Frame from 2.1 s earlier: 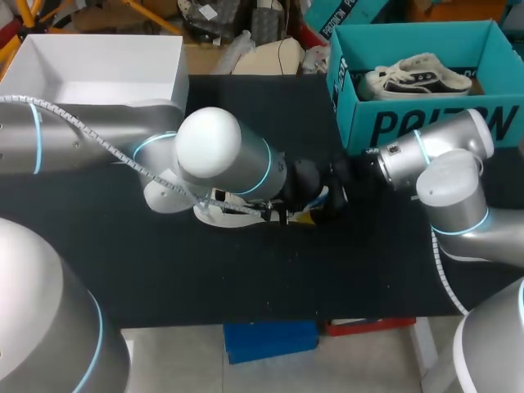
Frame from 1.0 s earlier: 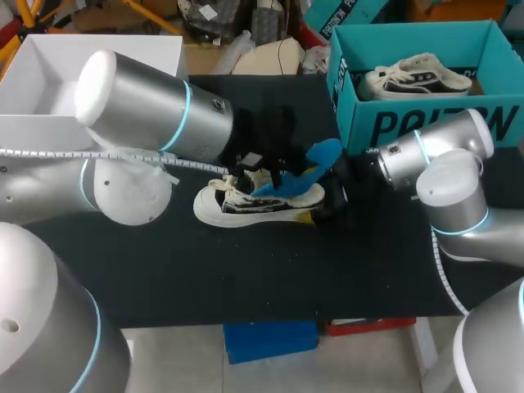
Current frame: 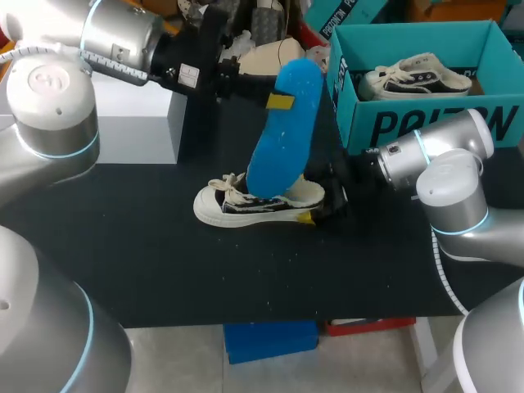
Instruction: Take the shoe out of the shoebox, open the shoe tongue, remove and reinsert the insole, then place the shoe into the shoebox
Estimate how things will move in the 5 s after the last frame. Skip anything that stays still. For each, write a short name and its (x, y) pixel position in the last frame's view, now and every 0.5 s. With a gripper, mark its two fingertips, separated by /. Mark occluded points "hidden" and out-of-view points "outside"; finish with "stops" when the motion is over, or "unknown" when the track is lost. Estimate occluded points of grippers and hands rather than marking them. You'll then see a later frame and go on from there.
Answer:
blue and white insole: (285, 131) (290, 112) (296, 93) (301, 74) stops
robot's left gripper: (292, 101)/(292, 103) (275, 70)/(275, 71) (285, 33)/(285, 34) (292, 8)/(291, 9) stops
robot's right gripper: (295, 219)/(291, 193) (295, 219)/(291, 193) (295, 219)/(291, 193) (295, 219)/(291, 193) (299, 220)/(295, 192) (305, 220)/(303, 191) (304, 215)/(302, 185) (300, 214)/(296, 183) (299, 216)/(295, 186) (297, 218)/(293, 188) (297, 215)/(290, 185)

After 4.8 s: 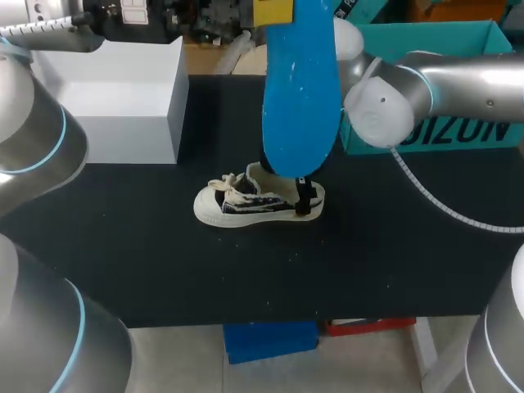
black and white sneaker: (260, 199) (260, 199) (260, 199) (260, 199) (260, 199) (260, 199) (260, 199) (260, 199) (260, 199) (260, 199) (271, 172)
robot's right gripper: (296, 217)/(291, 187) (299, 214)/(291, 184) (302, 213)/(296, 182) (306, 217)/(301, 186) (310, 219)/(306, 188) (311, 209)/(309, 176) (291, 196)/(287, 164) (271, 192)/(268, 163) (266, 194)/(265, 174) (263, 188)/(263, 188) (263, 187)/(263, 187)

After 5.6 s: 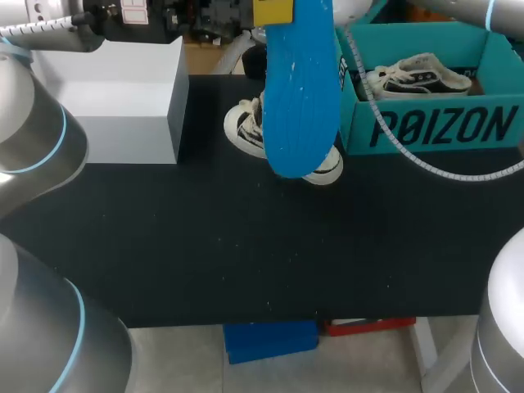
black and white sneaker: (283, 140) (282, 142) (278, 156) (274, 176) (274, 185) stops
blue and white insole: (301, 75) (301, 75) (301, 75) (301, 75) (301, 75) (301, 75) (301, 75) (301, 75) (301, 75) (303, 77) (314, 84)
robot's right gripper: (291, 128)/(291, 128) (298, 127)/(299, 126) (289, 147)/(290, 147) (287, 167)/(288, 166) (286, 178)/(291, 177) (273, 153)/(307, 157) (284, 143)/(319, 154) (290, 126)/(320, 145) (303, 116)/(321, 142) (312, 120)/(317, 148) (316, 120)/(317, 151)

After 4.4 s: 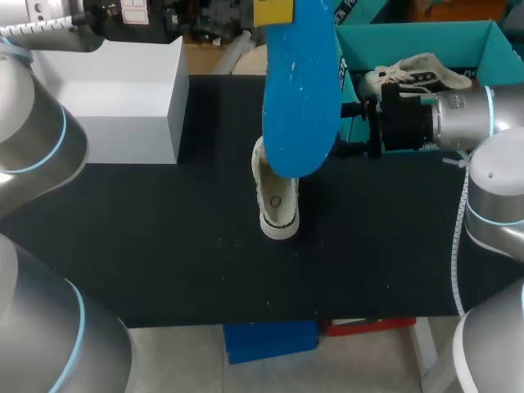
blue and white insole: (301, 75) (312, 82) (322, 89) (331, 100) (336, 117) (322, 150) (287, 203) (276, 212) (282, 214) (281, 198) (280, 182)
robot's left gripper: (292, 10)/(292, 11) (292, 10)/(292, 11) (313, 47)/(312, 50) (329, 91)/(328, 95) (329, 93)/(328, 97) (308, 158)/(307, 163) (282, 215)/(281, 218) (273, 228)/(273, 232) (277, 236)/(277, 239) (268, 246)/(268, 248) (279, 213)/(278, 214)

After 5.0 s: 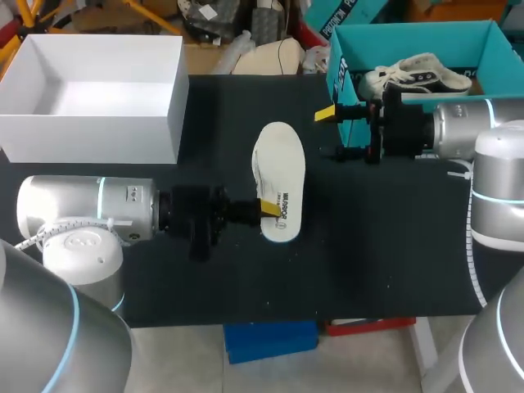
blue and white insole: (280, 182) (288, 166) (287, 166) (281, 171) (282, 167) stops
robot's left gripper: (279, 213)/(278, 214) (286, 195)/(286, 197) (286, 194)/(285, 196) (285, 194)/(284, 196) (285, 194)/(285, 196) (285, 194)/(285, 196) (285, 194)/(285, 196) (285, 194)/(285, 196) (285, 194)/(285, 196) (264, 184)/(255, 200) (259, 154)/(232, 172)
robot's right gripper: (315, 119)/(317, 150) (314, 119)/(317, 150) (307, 126)/(309, 154) (291, 147)/(294, 171) (308, 144)/(312, 169) (298, 144)/(302, 167) (283, 152)/(286, 170) (275, 152)/(277, 163) (275, 157)/(275, 158) stops

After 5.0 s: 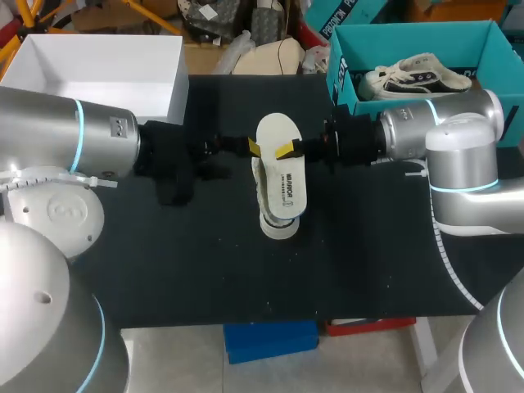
robot's left gripper: (259, 154)/(232, 172) (267, 157)/(230, 160) (268, 159)/(224, 160) (282, 151)/(236, 169) (297, 158)/(248, 169) (312, 161)/(263, 168) (310, 139)/(264, 145) (304, 111)/(260, 118) (299, 110)/(255, 118) (305, 146)/(258, 153) (308, 170)/(260, 180)

